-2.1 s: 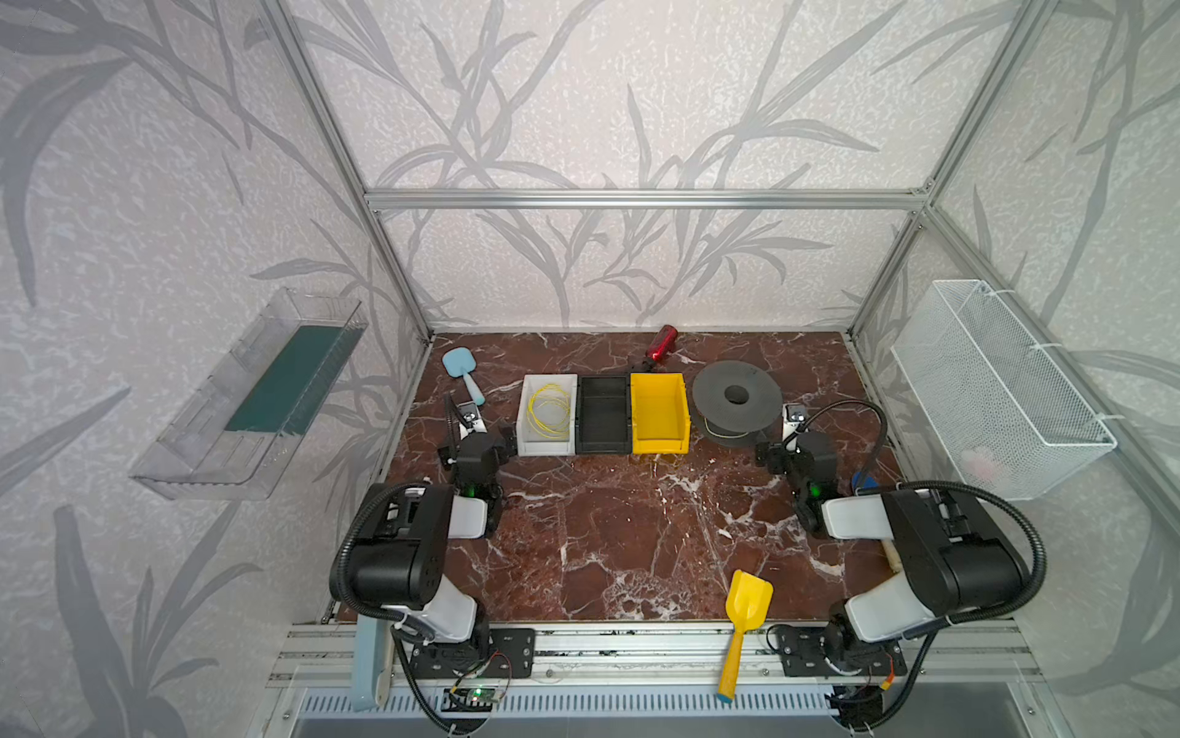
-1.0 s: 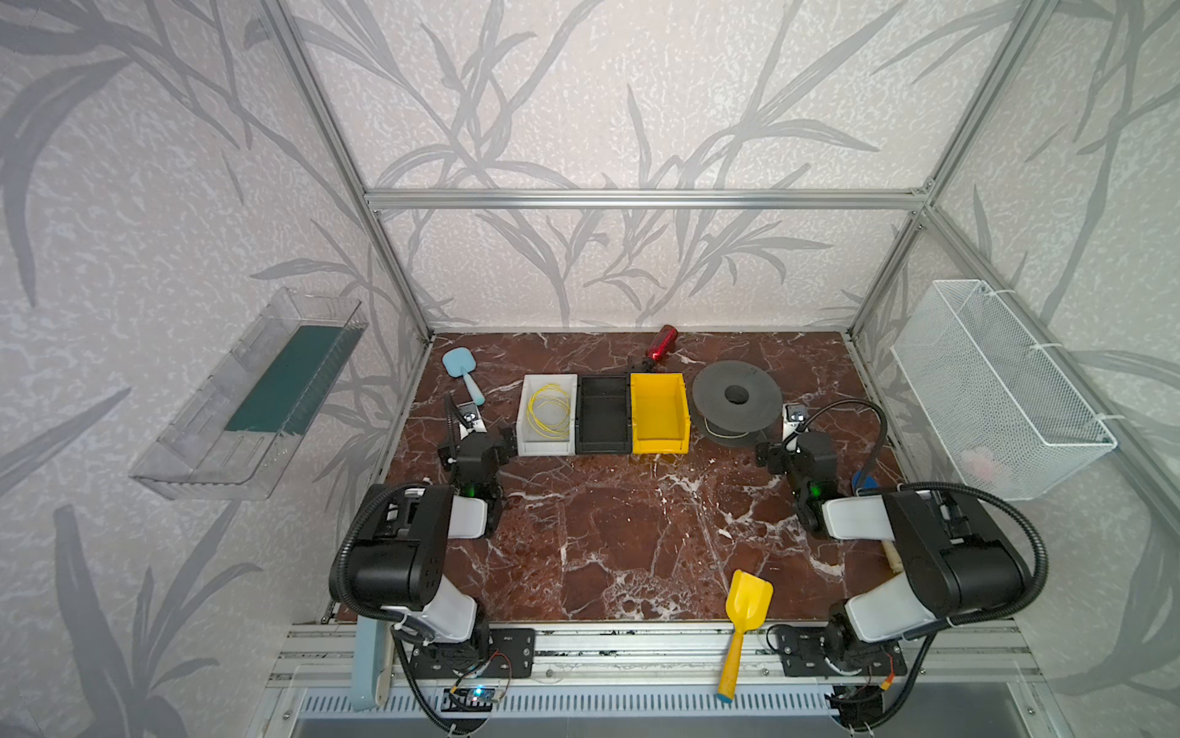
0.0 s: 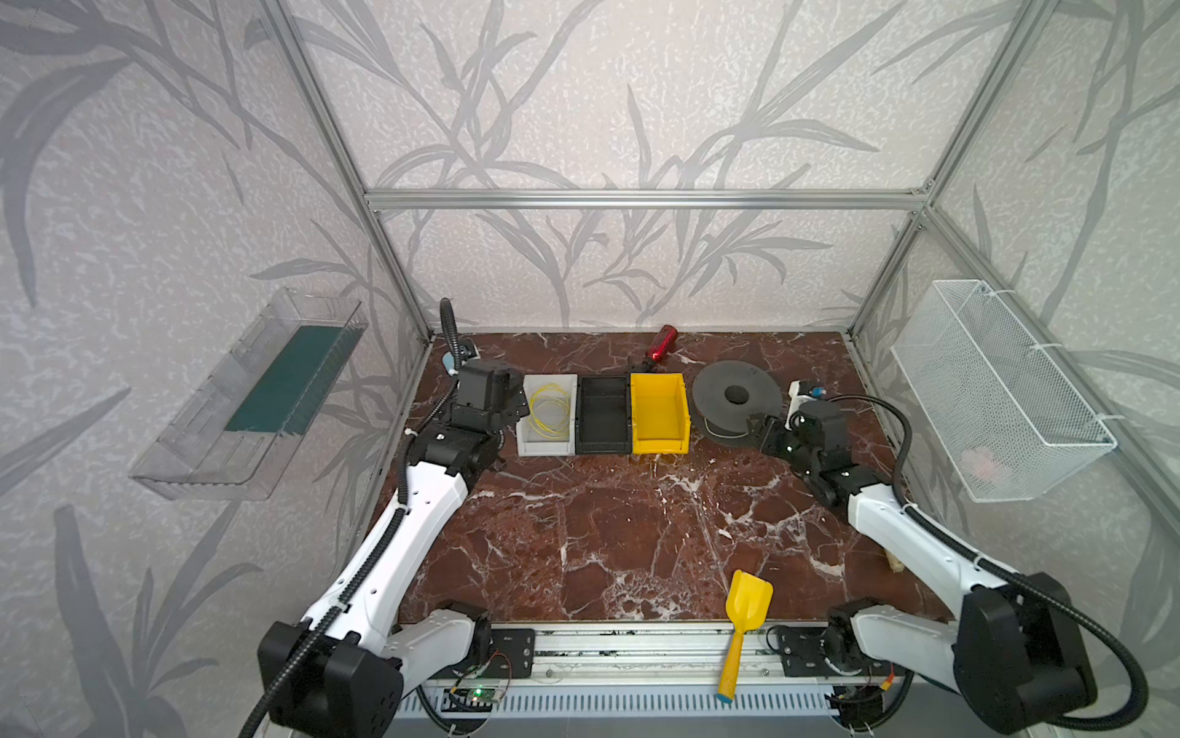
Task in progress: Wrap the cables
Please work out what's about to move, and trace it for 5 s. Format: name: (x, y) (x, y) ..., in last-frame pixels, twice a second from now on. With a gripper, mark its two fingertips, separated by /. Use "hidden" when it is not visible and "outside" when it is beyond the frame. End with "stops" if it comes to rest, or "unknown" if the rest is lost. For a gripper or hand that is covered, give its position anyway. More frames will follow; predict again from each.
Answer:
grey spool: (736, 399) (736, 399) (736, 399) (740, 388) (755, 404) (751, 424) (678, 458) (614, 505) (603, 517) stops
robot's left gripper: (458, 400)/(508, 386) (484, 397)/(531, 387) (490, 387)/(536, 377) (492, 385)/(537, 375) (495, 384)/(539, 373) (499, 401)/(542, 389) (501, 422)/(540, 411) (502, 424)/(541, 413) (503, 426)/(544, 415) (501, 434)/(540, 424) (518, 433)/(545, 427)
robot's right gripper: (750, 417)/(778, 426) (760, 416)/(786, 440) (755, 404)/(771, 421) (761, 389)/(762, 390) (778, 397)/(779, 398) (780, 407)/(782, 408) (646, 473)/(647, 474) (621, 487)/(621, 488) (623, 496)/(627, 498) (641, 497)/(663, 495) (662, 460)/(687, 453)

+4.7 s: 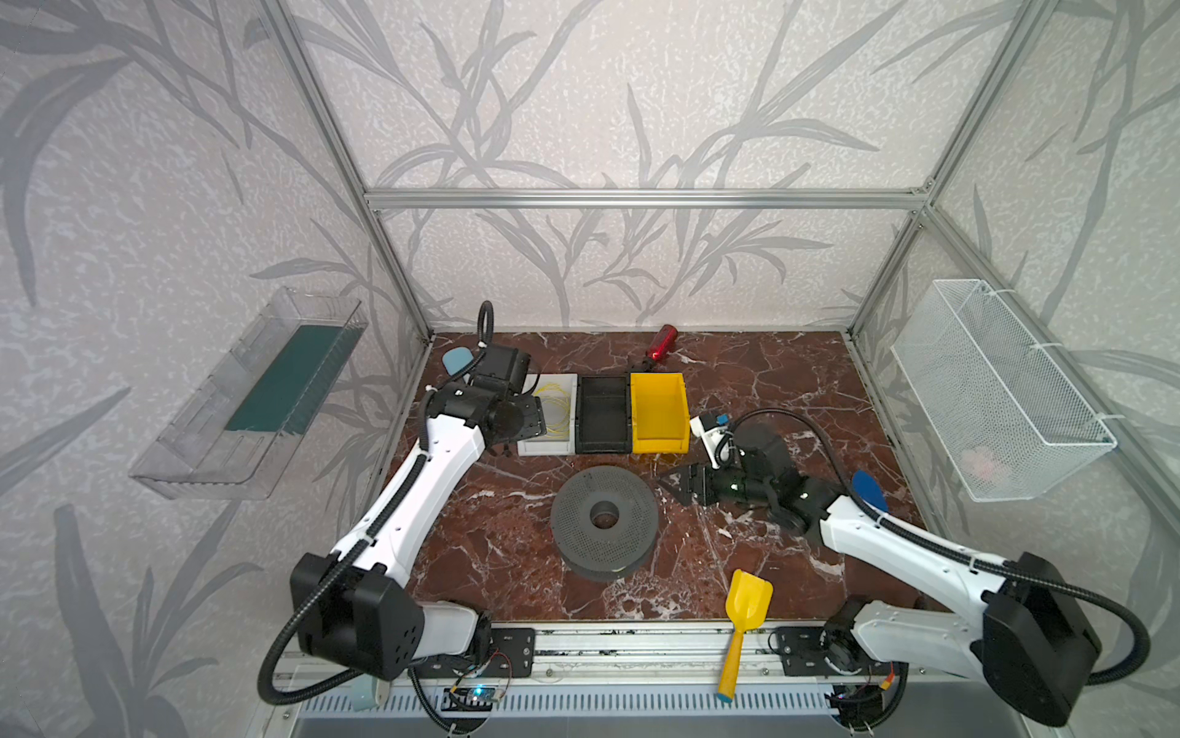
robot's left gripper: (502, 430)/(537, 422) (527, 437)/(552, 430) (535, 429)/(552, 424) (542, 423)/(546, 422) (535, 419)/(541, 417) (529, 433)/(547, 427) (538, 424)/(540, 424) (530, 400)/(530, 400) (524, 397)/(540, 393) (531, 410)/(553, 407) (531, 417)/(555, 412)
robot's right gripper: (658, 478)/(683, 471) (656, 466)/(681, 458) (650, 464)/(674, 456) (652, 461)/(676, 454) (651, 459)/(674, 452) (649, 459)/(672, 452) (650, 458)/(673, 451) stops

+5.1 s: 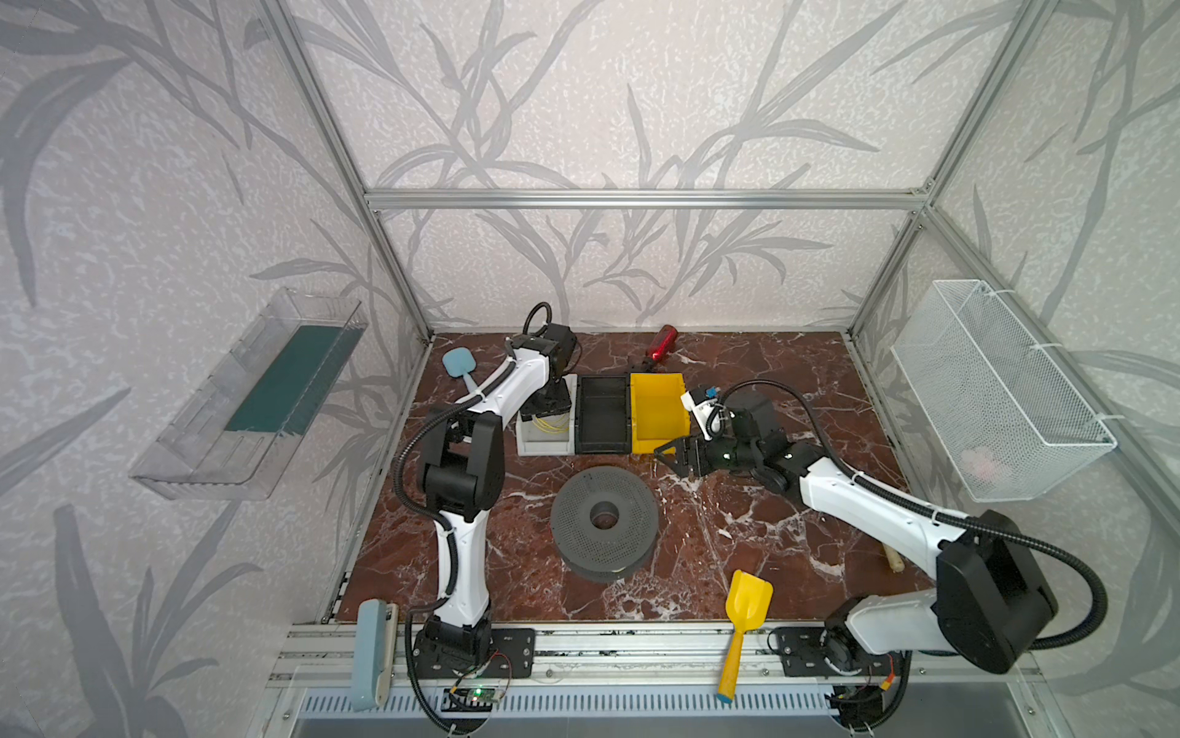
yellow cable: (548, 410) (548, 410) (549, 408) (549, 408) (549, 408) (552, 408) (557, 407) (560, 401) (555, 381) (548, 372) (578, 377)
robot's left gripper: (531, 418)/(555, 413) (538, 424)/(548, 421) (539, 417)/(539, 417) (529, 399)/(534, 397) (530, 422)/(554, 414) (537, 424)/(560, 415) (547, 421)/(552, 418) (540, 408)/(540, 408) (531, 394)/(531, 394) (526, 387)/(526, 386) (551, 393)/(551, 393)
robot's right gripper: (656, 452)/(678, 445) (655, 452)/(678, 444) (655, 454)/(678, 447) (657, 450)/(679, 443) (656, 451)/(679, 444) (659, 449)/(682, 442) (661, 447)/(684, 441) (665, 445)/(687, 437) (672, 447)/(696, 442) (671, 450)/(690, 445) (663, 420)/(684, 416)

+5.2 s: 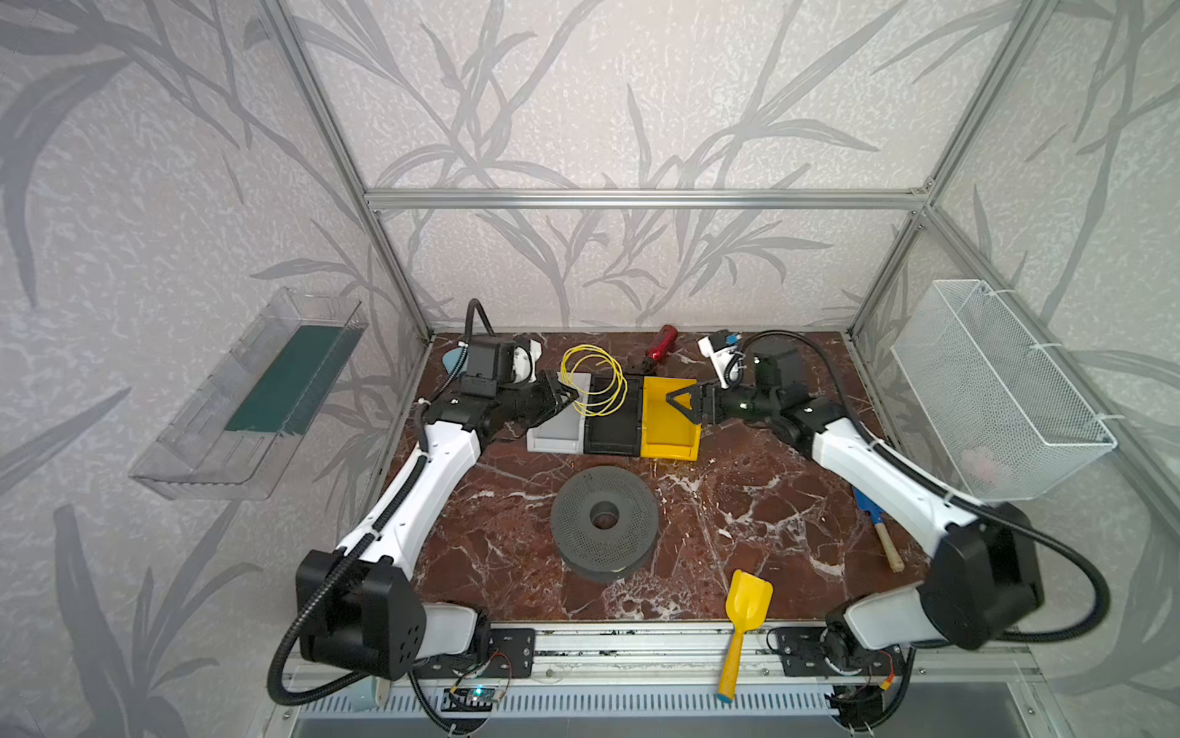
yellow cable: (594, 380) (635, 399) (646, 393) (650, 392) (657, 389) (665, 386) (658, 395) stops
robot's left gripper: (577, 395)/(578, 395) (629, 411)/(629, 411) (635, 400)/(635, 400) (635, 403)/(636, 403) (611, 410)/(629, 406) (565, 357)/(590, 362) (607, 342)/(629, 353) (613, 341)/(631, 351) (603, 348)/(623, 360) (614, 355)/(628, 363) (617, 360)/(632, 369)
robot's right gripper: (668, 397)/(689, 390) (700, 367)/(698, 365) (674, 423)/(670, 419) (668, 421)/(668, 420) (679, 414)/(679, 414) (674, 420)/(674, 419) (673, 427)/(673, 427) stops

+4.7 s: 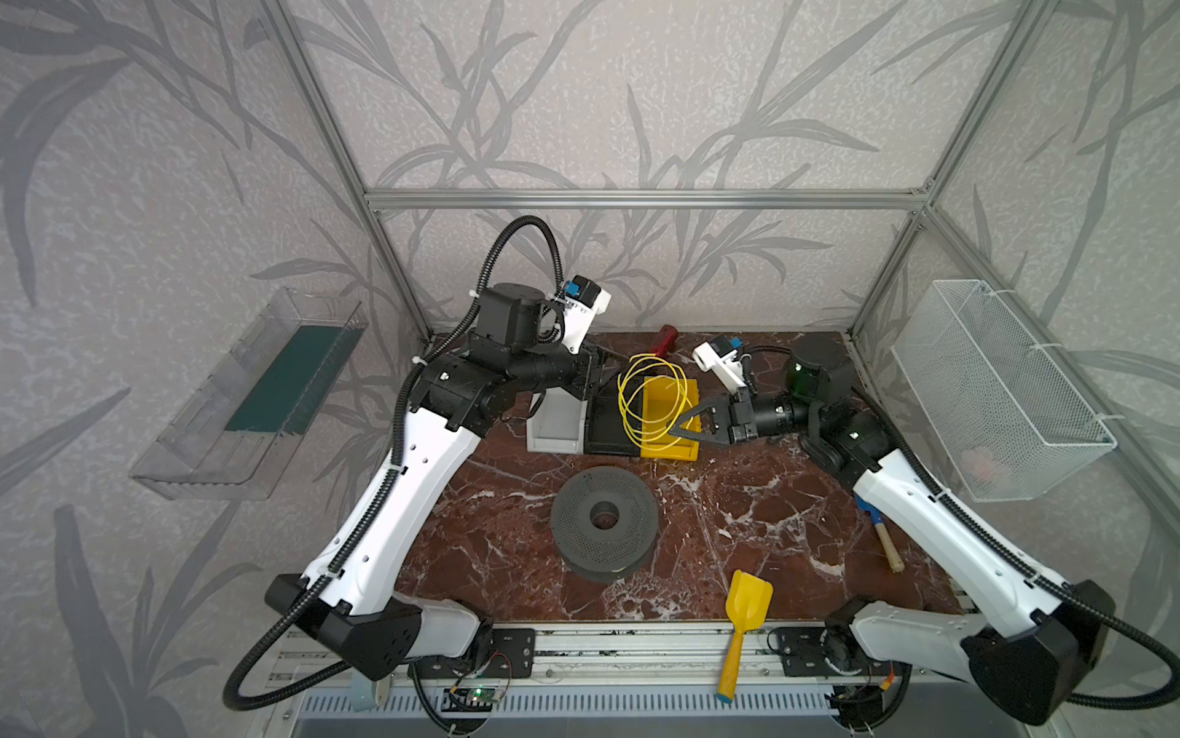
yellow cable: (653, 400) (652, 400) (651, 399) (651, 397) (642, 391) (636, 381) (631, 368) (624, 363) (618, 373) (620, 377) (628, 379)
robot's left gripper: (614, 355)/(629, 363) (616, 361)/(632, 371) (618, 364)/(630, 371) (628, 371)/(630, 372) (618, 369)/(618, 369) (573, 357)/(573, 357) (488, 300)/(488, 300) (416, 312)/(416, 312) (359, 300)/(359, 300) (490, 311)/(490, 311) (529, 302)/(529, 301)
robot's right gripper: (667, 428)/(667, 428) (667, 428)/(667, 428) (666, 426)/(666, 427) (666, 426)/(666, 426) (665, 430)/(665, 430) (695, 427)/(696, 427) (772, 423)/(774, 423) (831, 441)/(833, 442) (828, 461)/(829, 462) (768, 420)/(792, 432) (755, 370)/(778, 372)

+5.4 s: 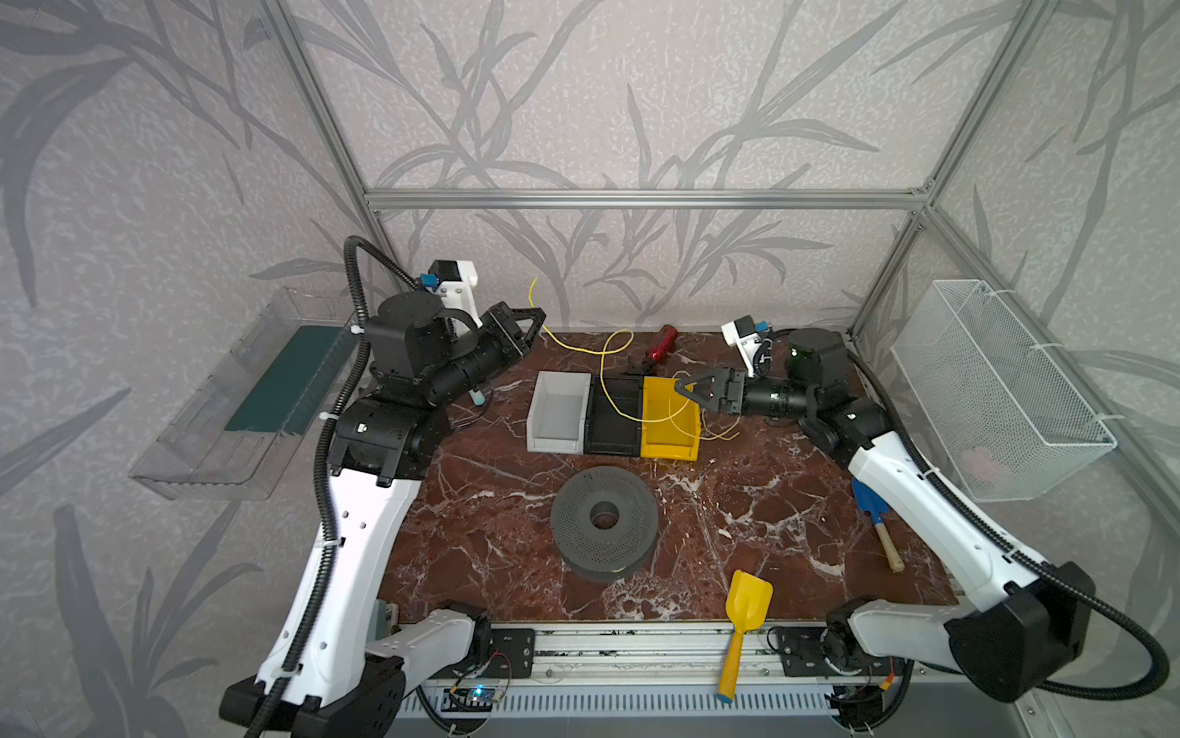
yellow cable: (634, 380) (641, 377) (650, 369) (657, 377) (669, 381) (674, 384) (664, 383) (640, 368) (596, 358) (566, 341) (559, 327)
robot's left gripper: (544, 313)/(544, 313) (549, 312)/(549, 312) (545, 308)/(545, 308) (475, 313)/(476, 313) (486, 310)/(486, 310) (493, 313)/(493, 313) (463, 341)/(503, 319) (440, 412)/(482, 395) (577, 426)/(600, 418) (630, 412)/(652, 409) (638, 406)/(659, 401)
robot's right gripper: (678, 384)/(692, 388) (670, 397)/(684, 403) (702, 394)/(703, 394) (750, 416)/(751, 417) (755, 417)/(755, 418) (776, 407)/(776, 408) (757, 409)/(758, 410) (727, 401)/(728, 402) (687, 391)/(688, 392) (666, 384)/(667, 385) (663, 377)/(663, 378)

